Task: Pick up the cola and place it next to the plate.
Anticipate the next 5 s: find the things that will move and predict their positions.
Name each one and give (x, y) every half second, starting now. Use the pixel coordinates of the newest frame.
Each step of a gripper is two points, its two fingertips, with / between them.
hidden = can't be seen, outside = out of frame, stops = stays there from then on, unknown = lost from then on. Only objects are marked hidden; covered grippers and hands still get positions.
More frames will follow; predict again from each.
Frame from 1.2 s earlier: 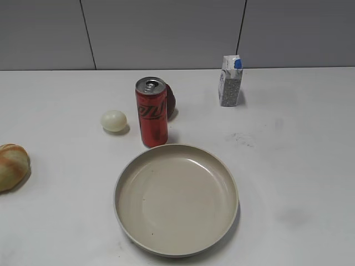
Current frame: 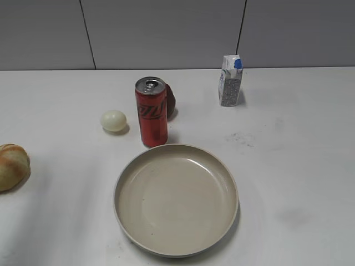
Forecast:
red cola can: (151, 112) (151, 112) (151, 112) (151, 112) (150, 111) (120, 82) (83, 117) (80, 158) (84, 165) stops
robot's left gripper: outside (100, 30)/(133, 42) (134, 74)/(162, 86) (142, 91)/(168, 102) (145, 98)/(164, 107) (111, 55)/(132, 67) (61, 94)/(86, 107) (62, 140)/(87, 152) (71, 150)/(96, 160) (66, 149)/(99, 163) (23, 76)/(64, 89)

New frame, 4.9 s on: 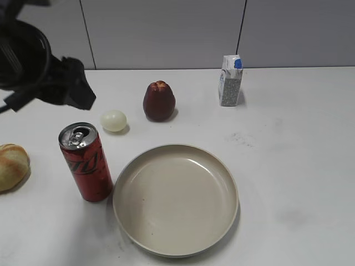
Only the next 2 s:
robot's left gripper: (46, 96)/(85, 109) outside outside stops

